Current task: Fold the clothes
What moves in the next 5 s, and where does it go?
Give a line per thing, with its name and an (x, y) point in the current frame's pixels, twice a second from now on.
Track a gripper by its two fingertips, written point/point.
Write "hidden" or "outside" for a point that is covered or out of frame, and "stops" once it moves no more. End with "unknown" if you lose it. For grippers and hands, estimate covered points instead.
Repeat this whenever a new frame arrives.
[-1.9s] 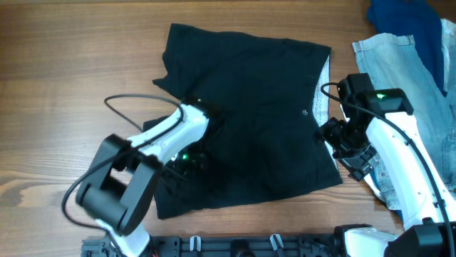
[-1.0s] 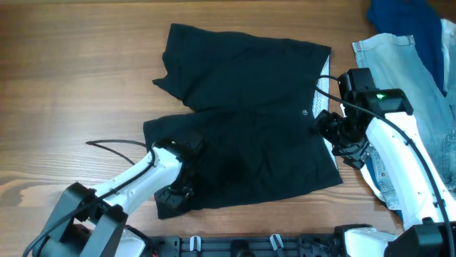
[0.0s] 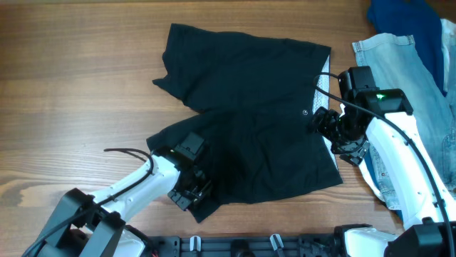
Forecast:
black shorts: (249, 119) (244, 118) (232, 118) (231, 118) (230, 118) (229, 118) (229, 114) (228, 111) (232, 108) (241, 106) (243, 104)
robot's left gripper: (197, 207)/(207, 197) (195, 197)/(195, 197) (155, 173)/(155, 173) (153, 176)/(153, 176) (153, 176)/(153, 176) (153, 176)/(153, 176) (139, 157)/(139, 157) (116, 135)/(116, 135) (138, 82)/(139, 82) (177, 54)/(177, 54) (167, 64)/(195, 43)
robot's right gripper: (310, 133)/(340, 156) (308, 131)/(338, 153) (302, 148)/(331, 169) (286, 185)/(304, 197) (286, 185)/(307, 202) (293, 188)/(296, 191) (298, 181)/(298, 181) (320, 155)/(321, 155) (324, 146)/(324, 146) (336, 129)/(336, 129) (321, 105)/(347, 126)

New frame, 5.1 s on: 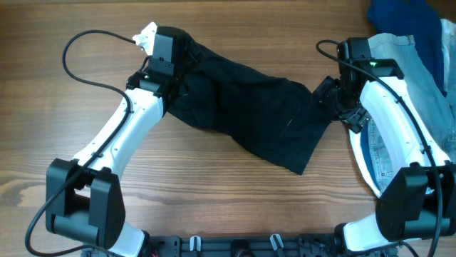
black shorts: (244, 104) (246, 105) (247, 105) (247, 105) (247, 105) (244, 106) (232, 111) (221, 109) (211, 108) stops
robot's left gripper: (166, 64)/(193, 43) (159, 71)/(192, 57) (163, 78)/(192, 68) (161, 67)/(192, 55) (176, 77)/(179, 76) (175, 98)/(175, 98) (155, 123)/(155, 123) (144, 127)/(144, 127) (129, 120)/(129, 120) (132, 91)/(143, 86) (145, 90)/(145, 90)
robot's right gripper: (320, 102)/(348, 124) (314, 84)/(343, 98) (315, 109)/(316, 109) (308, 109)/(318, 115) (294, 104)/(320, 119) (293, 107)/(320, 121) (288, 107)/(316, 120) (280, 95)/(307, 104) (256, 89)/(283, 92) (279, 88)/(311, 95) (286, 97)/(313, 107)

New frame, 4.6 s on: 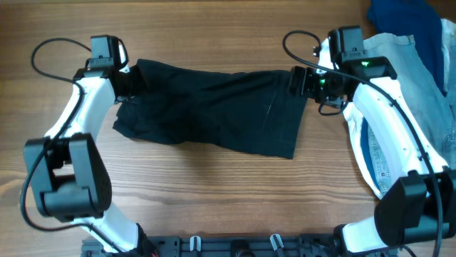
black shorts: (209, 108) (209, 108) (209, 108) (207, 109) (228, 109) (249, 99) (218, 100) (204, 102) (201, 103) (198, 105) (195, 108)
robot's left gripper: (135, 89)/(145, 84) (145, 91)/(145, 91) (146, 94)/(146, 94) (146, 95)/(147, 95) (152, 100)/(152, 100) (186, 100)/(186, 100) (187, 99)/(188, 99) (187, 98)/(188, 98) (178, 109)/(181, 108) (142, 97)/(164, 86) (104, 97)/(125, 79)
robot's right gripper: (285, 88)/(316, 96) (284, 98)/(310, 109) (278, 106)/(302, 117) (275, 112)/(275, 112) (305, 111)/(305, 111) (302, 78)/(303, 79) (231, 84)/(232, 84) (197, 86)/(197, 86) (195, 85)/(195, 85) (190, 84)/(198, 85) (178, 84)/(204, 85)

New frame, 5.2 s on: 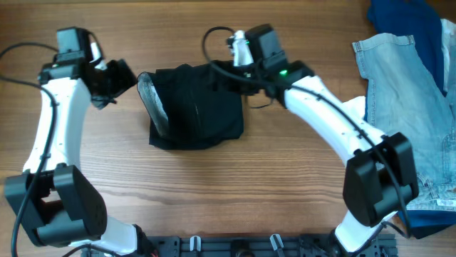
black shorts: (195, 108) (196, 107) (191, 109) (188, 110) (187, 110) (187, 86) (147, 50) (98, 47) (87, 49) stops
robot's left gripper: (115, 94)/(137, 79) (165, 104)/(186, 98) (150, 125)/(172, 121) (140, 115)/(169, 111) (160, 110)/(167, 109) (162, 84)/(162, 84) (121, 65)/(121, 64) (73, 58)/(73, 58) (53, 46)/(40, 19) (62, 27)/(76, 1) (67, 45)/(95, 28)
robot's right gripper: (199, 81)/(226, 84) (276, 66)/(300, 81) (279, 67)/(303, 82) (279, 68)/(304, 83) (280, 70)/(307, 83) (280, 70)/(307, 83) (281, 73)/(307, 87) stops

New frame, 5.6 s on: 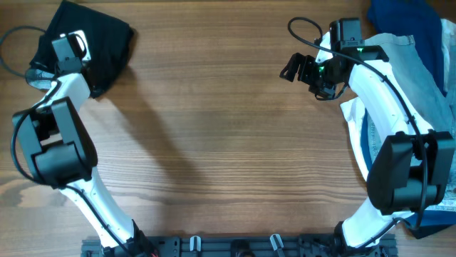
robot's left gripper: (77, 68)/(107, 61) (77, 66)/(104, 52) (81, 59)/(104, 40) (82, 60)/(104, 40) (59, 38)/(86, 12) stops
robot's right gripper: (282, 75)/(309, 89) (282, 75)/(309, 88) (282, 75)/(309, 88) (284, 73)/(311, 86) (307, 23)/(344, 25) (337, 38)/(384, 34) (338, 47)/(385, 43) (338, 96)/(385, 88) (322, 127)/(362, 120) (319, 133)/(357, 127) (316, 135)/(353, 129)

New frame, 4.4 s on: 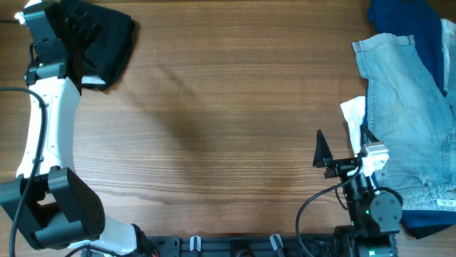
robot's left gripper: (60, 41)/(87, 15) (60, 41)/(87, 15) (60, 41)/(87, 15) (60, 41)/(87, 15) (85, 46)/(117, 23) (103, 71)/(138, 53) (108, 116)/(143, 110) (108, 129)/(143, 125) (104, 131)/(140, 128) (104, 131)/(141, 128) (114, 138)/(147, 134)

